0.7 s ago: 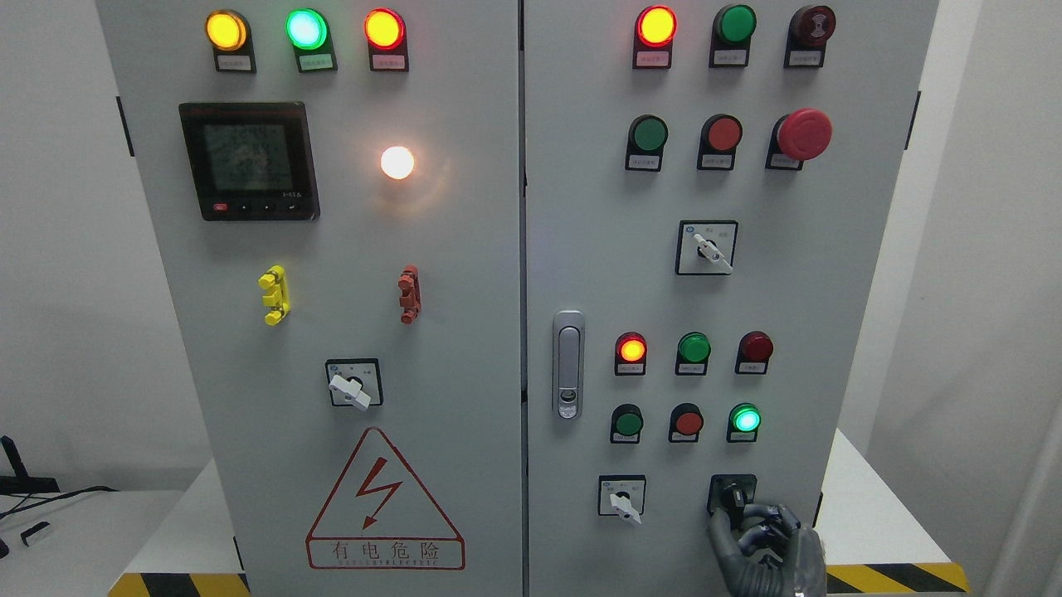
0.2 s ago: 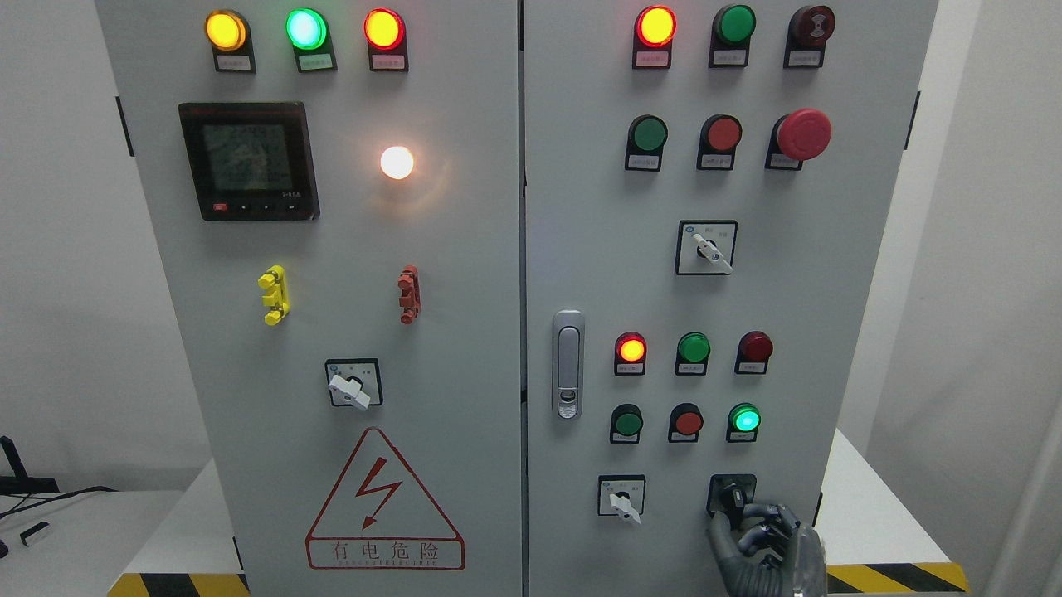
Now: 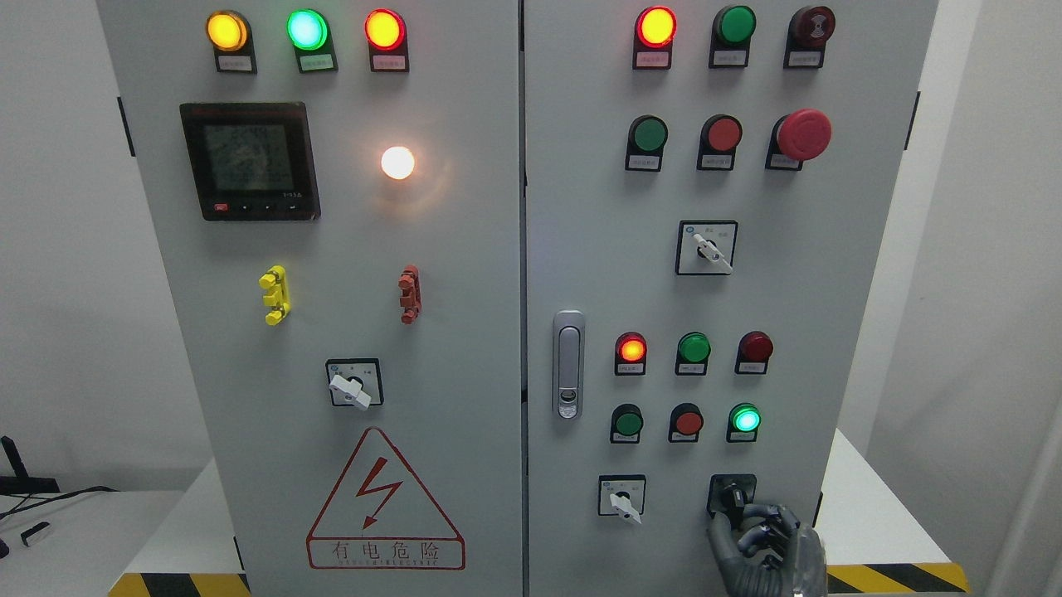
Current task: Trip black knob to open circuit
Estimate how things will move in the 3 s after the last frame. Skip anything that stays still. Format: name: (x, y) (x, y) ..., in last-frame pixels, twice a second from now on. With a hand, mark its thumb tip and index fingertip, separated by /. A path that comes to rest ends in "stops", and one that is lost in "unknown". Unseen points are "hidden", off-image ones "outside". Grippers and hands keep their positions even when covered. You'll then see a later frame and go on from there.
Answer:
robot hand: (719, 514)/(745, 507) (728, 504)/(747, 489) (740, 514)/(759, 499) (750, 528)/(771, 509) (752, 549)/(782, 516) outside outside

